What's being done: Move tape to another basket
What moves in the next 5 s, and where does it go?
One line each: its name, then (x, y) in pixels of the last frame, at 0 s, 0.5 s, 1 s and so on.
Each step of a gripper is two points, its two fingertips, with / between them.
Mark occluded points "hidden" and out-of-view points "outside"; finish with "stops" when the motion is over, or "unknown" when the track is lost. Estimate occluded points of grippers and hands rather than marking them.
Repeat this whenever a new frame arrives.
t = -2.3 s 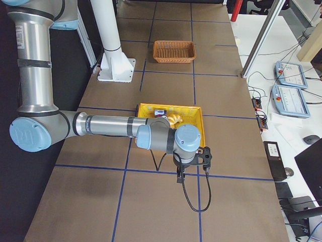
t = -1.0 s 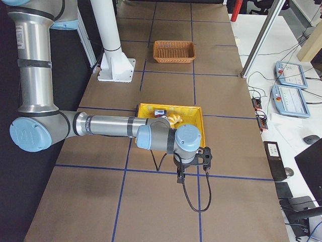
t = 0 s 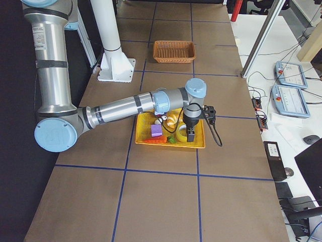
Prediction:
yellow tape roll: (184, 134) (184, 134) (184, 134) (184, 134) (184, 134) (185, 133) (187, 132) (189, 131) (194, 116) (200, 92) (190, 72)
robot's left gripper: outside outside outside outside outside outside outside outside outside outside (183, 1)/(183, 3)
robot's right gripper: (188, 128)/(189, 142) (189, 121)/(191, 134) (191, 125)/(192, 139) (187, 128)/(188, 142) (185, 131)/(185, 144) (182, 133)/(183, 145) (182, 137)/(183, 141) (185, 136)/(185, 139) (194, 121)/(194, 123) (197, 96)/(197, 99) (187, 75)/(186, 78)

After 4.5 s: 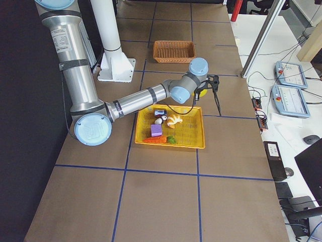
yellow tape roll: (200, 90) (189, 70) (179, 54) (172, 47) (166, 40) (160, 33) (157, 31) (155, 29) (154, 28) (152, 27) (152, 27)
robot's left gripper: outside (183, 2)/(183, 4) (178, 15)/(180, 14) (175, 17)/(177, 13) (172, 18)/(175, 11) (169, 17)/(174, 6) (160, 22)/(166, 10) (157, 24)/(164, 12) (155, 25)/(161, 13) (154, 26)/(160, 14) (153, 26)/(159, 15)
robot's right gripper: (197, 94)/(197, 97) (186, 74)/(185, 77) (175, 63)/(175, 65) (170, 54)/(170, 56) (164, 44)/(163, 47) (160, 39)/(159, 42) (158, 36)/(157, 39) (154, 34)/(153, 36) (152, 33)/(151, 36) stops

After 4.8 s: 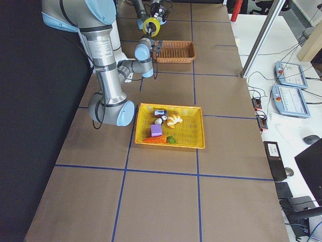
yellow tape roll: (151, 27) (152, 26) (152, 26) (156, 23) (161, 25) (166, 32) (171, 38) (172, 44) (172, 50) stops
robot's left gripper: (153, 26)/(160, 14) (153, 25)/(159, 16) (155, 22)/(157, 20) (158, 19)/(158, 19) (166, 20)/(166, 20) (170, 31)/(170, 31) (174, 40)/(174, 40) (174, 49)/(174, 49) (172, 51)/(172, 51) (173, 47)/(173, 50) (179, 32)/(180, 36)
robot's right gripper: (150, 32)/(150, 35) (150, 32)/(149, 35) (151, 28)/(148, 38) (151, 27)/(148, 40) (159, 31)/(156, 44) (174, 42)/(173, 56) (185, 60)/(184, 73) (190, 73)/(190, 84) (194, 79)/(195, 90) (198, 87)/(200, 98) (196, 108)/(201, 120)

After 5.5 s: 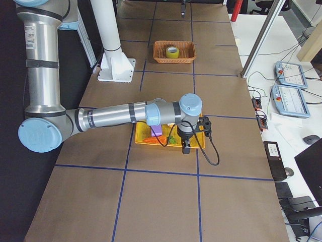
robot's left gripper: (184, 15)/(183, 18) (183, 3)/(181, 7) outside/(179, 3) outside stops
robot's right gripper: (182, 134)/(185, 150) (172, 149)/(174, 167) (173, 155)/(176, 173) (175, 155)/(177, 173) (175, 155)/(177, 173) (175, 154)/(176, 172) stops

